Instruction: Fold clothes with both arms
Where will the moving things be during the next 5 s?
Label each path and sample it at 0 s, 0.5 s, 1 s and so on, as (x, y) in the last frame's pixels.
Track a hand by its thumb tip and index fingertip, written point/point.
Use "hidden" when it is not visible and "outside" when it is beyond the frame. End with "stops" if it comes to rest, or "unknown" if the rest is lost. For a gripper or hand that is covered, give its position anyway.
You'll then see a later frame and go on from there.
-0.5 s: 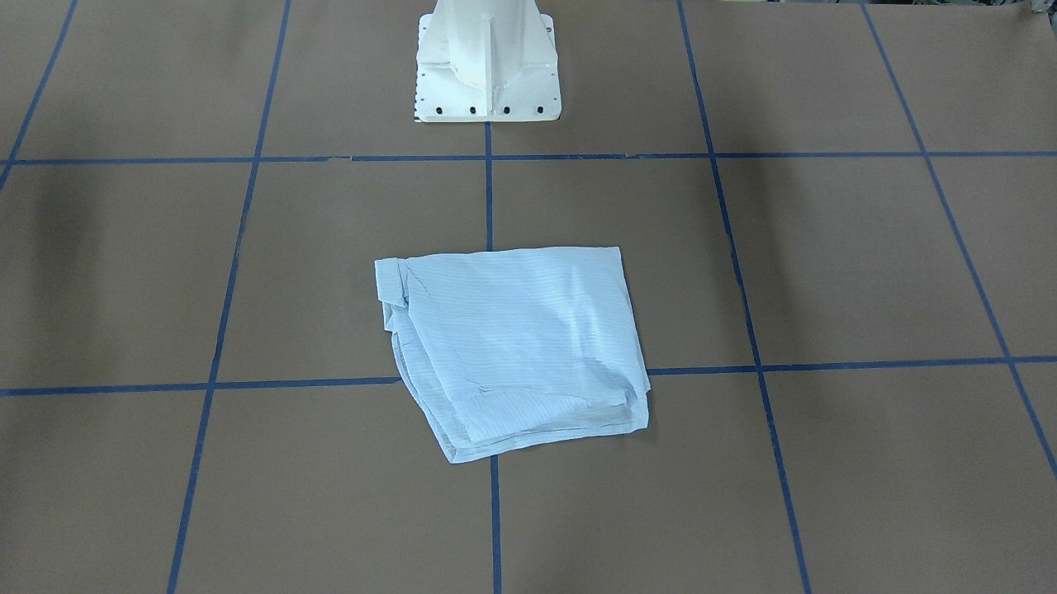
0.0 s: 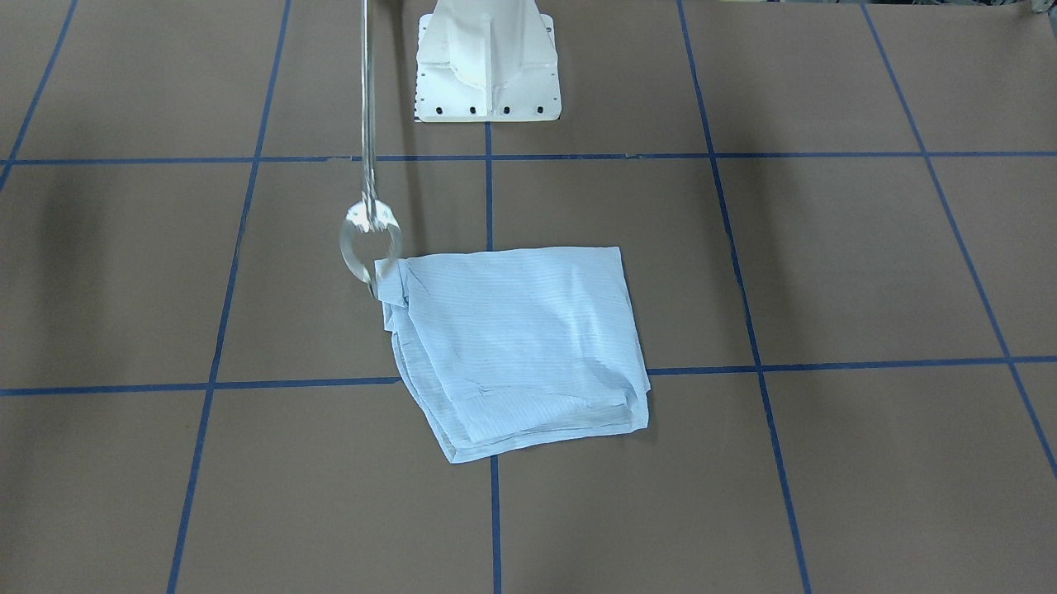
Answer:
light blue shirt: (517, 346) (573, 285) (627, 228) (653, 218) (673, 196) (667, 139) (665, 139) (670, 142) (699, 156) (729, 171) (718, 204)
metal reacher grabber tool: (368, 173) (447, 152) (510, 134) (437, 155) (378, 172) (379, 171) (381, 170) (390, 166) (424, 154) (457, 141) (451, 152)
human hand: outside outside (673, 62)/(687, 84) (698, 105)/(722, 117) (708, 115)/(735, 125) (658, 10)/(668, 42) (637, 24)/(649, 47) (617, 43)/(630, 60) (598, 82)/(611, 102) (579, 121)/(592, 144) (582, 136)/(596, 162)

